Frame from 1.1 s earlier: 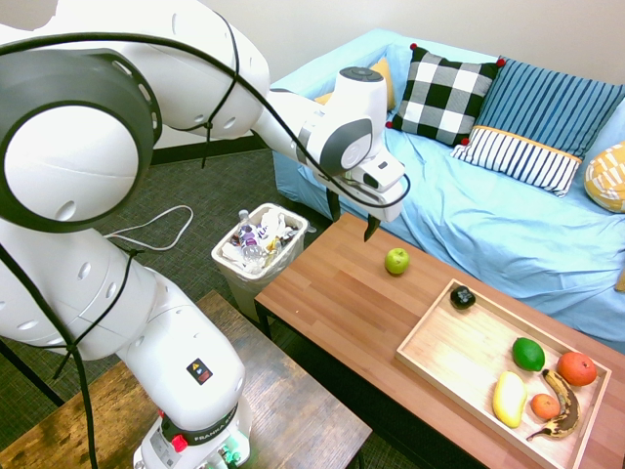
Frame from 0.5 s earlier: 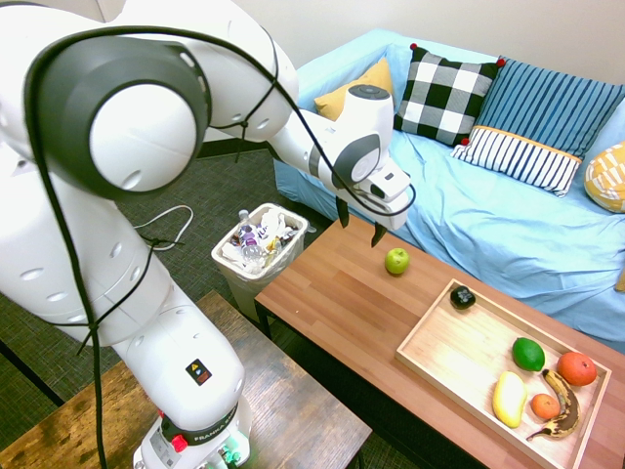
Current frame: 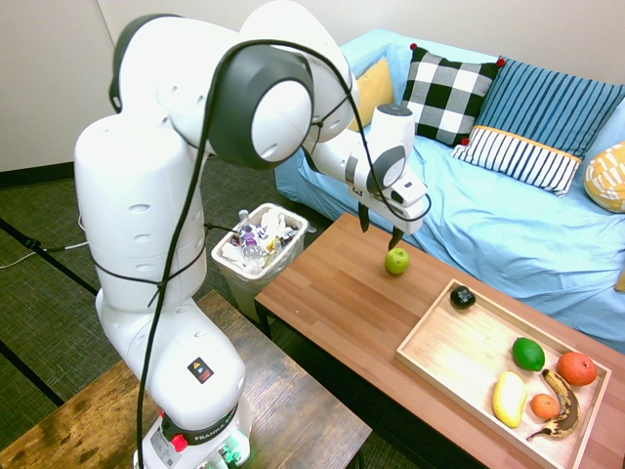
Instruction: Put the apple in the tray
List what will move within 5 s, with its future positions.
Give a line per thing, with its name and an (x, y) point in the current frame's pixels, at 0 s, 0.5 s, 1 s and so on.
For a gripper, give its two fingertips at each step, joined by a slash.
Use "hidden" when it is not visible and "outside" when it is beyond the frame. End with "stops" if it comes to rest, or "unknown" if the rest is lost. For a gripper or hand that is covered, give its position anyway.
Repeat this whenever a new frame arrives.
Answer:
green apple: (396, 261) (396, 261) (396, 261) (396, 261) (395, 261) (425, 279) (454, 296) (481, 314) (478, 333) (473, 343) (468, 344)
gripper: (392, 245)/(369, 228) (402, 251)/(380, 236) (402, 260)/(382, 245) (406, 268)/(387, 253) (406, 267)/(387, 252) (409, 260)/(394, 247) (452, 260)/(435, 245) (488, 327)/(470, 306) (486, 353)/(468, 332) (477, 354)/(460, 333) (471, 356)/(454, 335)

